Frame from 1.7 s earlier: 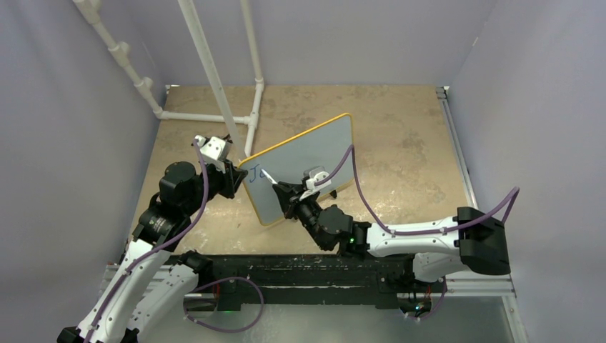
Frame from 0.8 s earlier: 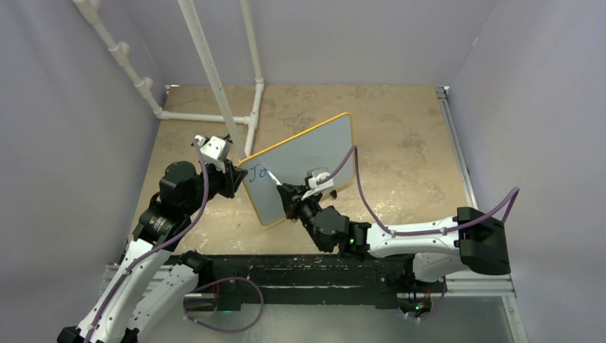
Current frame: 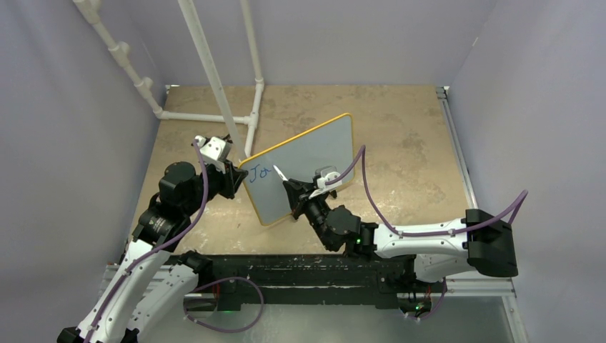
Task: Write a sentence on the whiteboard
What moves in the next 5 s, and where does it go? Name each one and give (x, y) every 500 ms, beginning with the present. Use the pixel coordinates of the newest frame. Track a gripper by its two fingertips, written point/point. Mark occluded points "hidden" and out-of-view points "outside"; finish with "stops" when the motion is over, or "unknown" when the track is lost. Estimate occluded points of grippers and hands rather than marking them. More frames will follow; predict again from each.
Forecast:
white marker pen: (288, 182) (285, 184) (284, 185) (282, 190) (280, 196) (282, 197) (295, 192) (307, 174) (300, 177) stops
robot's left gripper: (244, 169)/(247, 171) (244, 169)/(247, 171) (243, 169)/(247, 171) (243, 169)/(247, 171) (243, 169)/(247, 171) (243, 170)/(247, 172) (236, 165)/(252, 174) (255, 143)/(272, 156) (267, 143)/(275, 151) (269, 144)/(276, 151) (271, 146)/(274, 149)
robot's right gripper: (286, 179)/(287, 179) (283, 181)/(285, 180) (283, 183)/(284, 182) (279, 189)/(281, 188) (277, 194)/(279, 193) (279, 196)/(280, 196) (293, 191)/(294, 191) (306, 173)/(307, 173) (297, 176)/(299, 175) stops

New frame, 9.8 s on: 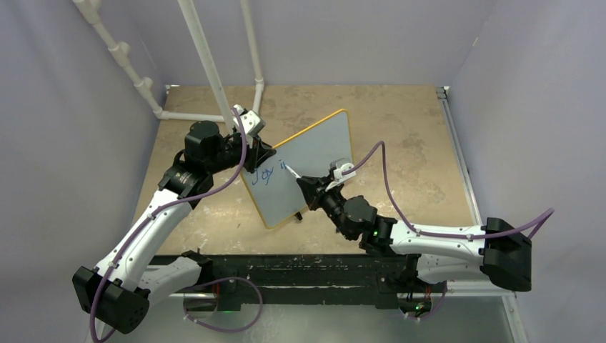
white marker pen: (301, 178) (302, 177) (302, 177) (303, 176) (307, 178) (310, 179) (317, 176) (323, 170) (320, 167) (317, 168) (315, 170)
robot's left gripper: (273, 148)/(275, 150) (273, 148)/(275, 150) (273, 148)/(275, 150) (273, 148)/(275, 150) (273, 148)/(275, 150) (271, 146)/(275, 151) (270, 135)/(286, 151) (283, 131)/(296, 144) (294, 138)/(296, 141) stops
robot's right gripper: (299, 177)/(301, 176) (300, 175)/(301, 174) (302, 173)/(303, 173) (302, 175)/(303, 174) (302, 179)/(303, 179) (305, 179)/(306, 179) (316, 175)/(317, 175) (320, 169)/(322, 169) (319, 165)/(320, 164) (315, 167)/(316, 166) (313, 167)/(315, 166)

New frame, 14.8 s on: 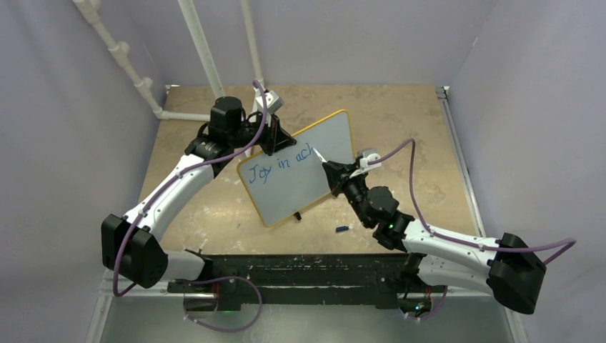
robot's left gripper: (295, 140)/(296, 141) (295, 140)/(296, 141) (295, 139)/(296, 141) (292, 135)/(299, 143) (302, 121)/(317, 138) (312, 129)/(315, 133) (316, 133)/(317, 135) stops

